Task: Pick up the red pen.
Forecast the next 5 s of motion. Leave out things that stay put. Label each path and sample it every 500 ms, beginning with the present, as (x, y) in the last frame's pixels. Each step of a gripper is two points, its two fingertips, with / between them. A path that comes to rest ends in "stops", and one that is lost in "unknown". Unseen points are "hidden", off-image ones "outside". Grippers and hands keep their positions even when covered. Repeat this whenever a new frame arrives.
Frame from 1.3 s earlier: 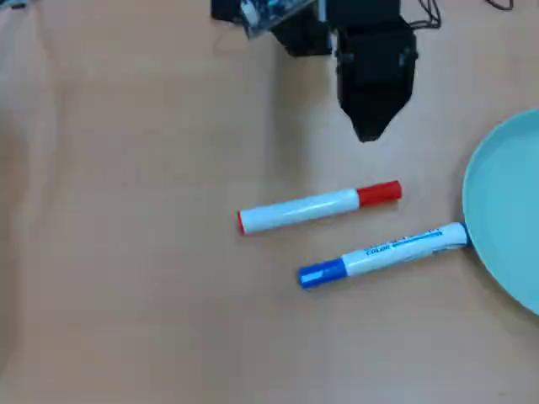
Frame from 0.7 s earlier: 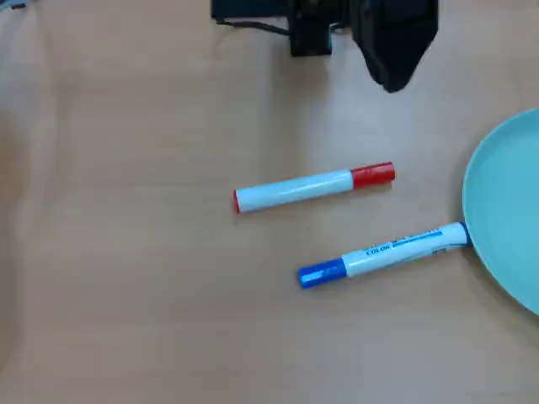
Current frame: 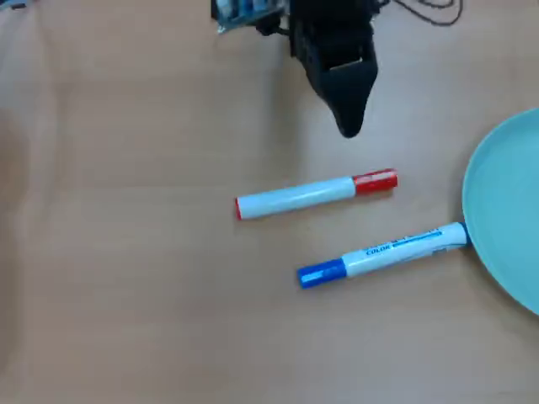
white marker with red cap: (316, 194) (318, 201) (316, 194) (316, 196) (316, 196) (317, 198) (318, 200) (323, 173) (332, 140) (346, 108) (356, 91)
black robot gripper: (349, 136)/(336, 103) (341, 193)/(334, 172) (342, 215)/(332, 182) (331, 227)/(325, 186) (322, 238)/(318, 190) (320, 230)/(318, 191) (318, 218)/(318, 191) (323, 190)/(323, 166) (331, 159)/(331, 136) (341, 138)/(341, 118) (349, 127)/(349, 109)

